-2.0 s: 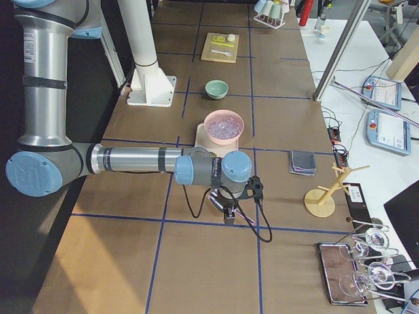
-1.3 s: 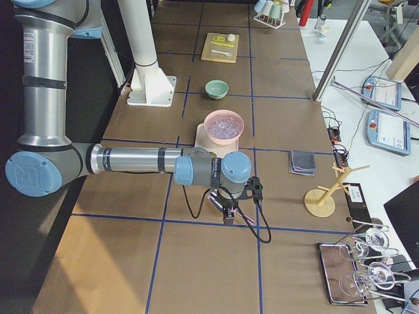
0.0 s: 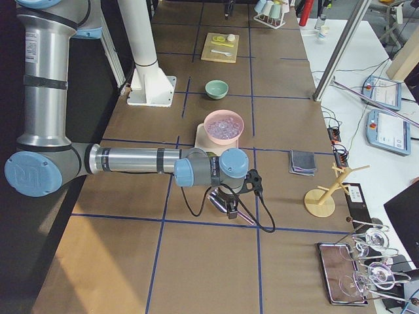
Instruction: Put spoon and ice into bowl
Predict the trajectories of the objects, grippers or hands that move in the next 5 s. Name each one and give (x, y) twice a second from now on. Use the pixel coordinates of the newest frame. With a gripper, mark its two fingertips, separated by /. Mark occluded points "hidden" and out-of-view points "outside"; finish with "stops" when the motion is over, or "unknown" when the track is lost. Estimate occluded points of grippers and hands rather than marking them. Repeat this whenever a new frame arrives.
white spoon: (222, 53) (222, 53) (222, 53) (222, 53) (222, 53) (222, 53) (222, 53) (223, 53) (219, 64) (216, 71) (213, 78)
robot's left gripper: (229, 21)/(225, 24) (228, 40)/(222, 45) (224, 46)/(218, 51) (223, 49)/(217, 54) (223, 51)/(217, 55) (222, 53)/(219, 55) (221, 54)/(219, 55) (222, 54)/(221, 55) (219, 63)/(218, 65) (212, 73)/(212, 75) (211, 81)/(211, 83)

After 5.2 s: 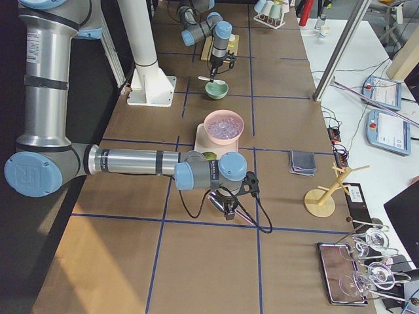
clear ice cube: (217, 128) (217, 128) hidden hidden hidden hidden (217, 128) (217, 128) (217, 128) (217, 115) (217, 96)
robot's left gripper: (211, 82)/(210, 84) (210, 82)/(209, 86) (214, 79)/(212, 85) (225, 62)/(223, 68) (227, 50)/(225, 55) (226, 47)/(224, 53) (226, 47)/(224, 54) (226, 47)/(224, 54) (226, 47)/(224, 54) (226, 47)/(224, 53) (224, 42)/(221, 47)
robot's right gripper: (221, 193)/(227, 214) (221, 193)/(227, 214) (222, 189)/(227, 210) (231, 156)/(233, 175) (234, 122)/(233, 139) (226, 117)/(220, 131) (222, 118)/(215, 129) (224, 123)/(217, 132) (223, 124)/(218, 131) (221, 123)/(219, 126) (224, 95)/(222, 98)

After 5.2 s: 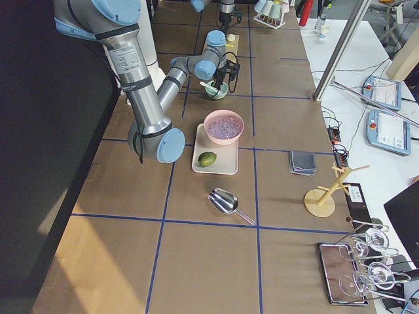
robot's left gripper: (223, 39)/(220, 45) (223, 35)/(220, 41) (222, 34)/(220, 41) (223, 34)/(220, 41) (225, 27)/(221, 34) (232, 11)/(227, 17) outside/(233, 1) outside outside outside outside
robot's right gripper: (221, 87)/(219, 90) (217, 81)/(216, 83) (217, 80)/(214, 87) (220, 77)/(214, 88) (231, 88)/(224, 101) (235, 123)/(230, 140) (227, 161)/(227, 180) (218, 182)/(221, 203) (212, 193)/(216, 215) (218, 192)/(222, 214) (224, 189)/(228, 210)

